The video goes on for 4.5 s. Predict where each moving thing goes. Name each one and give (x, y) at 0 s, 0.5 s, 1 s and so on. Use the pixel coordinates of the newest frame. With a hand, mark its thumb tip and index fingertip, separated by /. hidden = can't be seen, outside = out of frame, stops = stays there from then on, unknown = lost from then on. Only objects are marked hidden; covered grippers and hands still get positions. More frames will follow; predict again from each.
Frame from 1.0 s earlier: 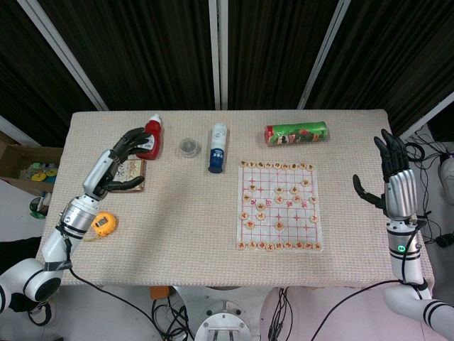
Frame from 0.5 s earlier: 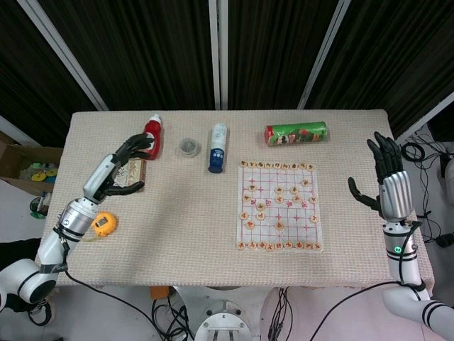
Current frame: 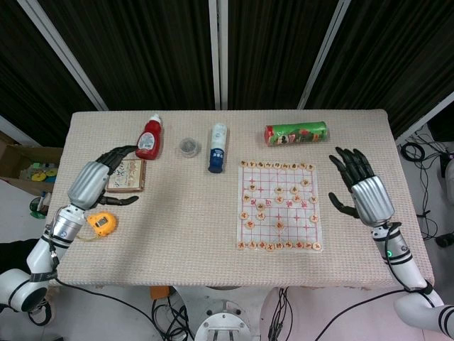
left robot hand: (138, 198)/(137, 147) (108, 210)/(101, 164) (101, 215)/(96, 170) (94, 216)/(89, 171) (93, 216)/(87, 171) (93, 216)/(87, 171) (91, 215)/(84, 171) (89, 217)/(81, 172) (85, 218)/(77, 173) (86, 218)/(77, 173)
right robot hand: (330, 194)/(330, 156) (300, 216)/(286, 195) (274, 217)/(264, 207) (260, 212)/(253, 206) (258, 211)/(251, 207) (258, 210)/(253, 207) (258, 207)/(251, 204) (261, 203)/(254, 198) (260, 202)/(253, 197) (260, 203)/(251, 194)

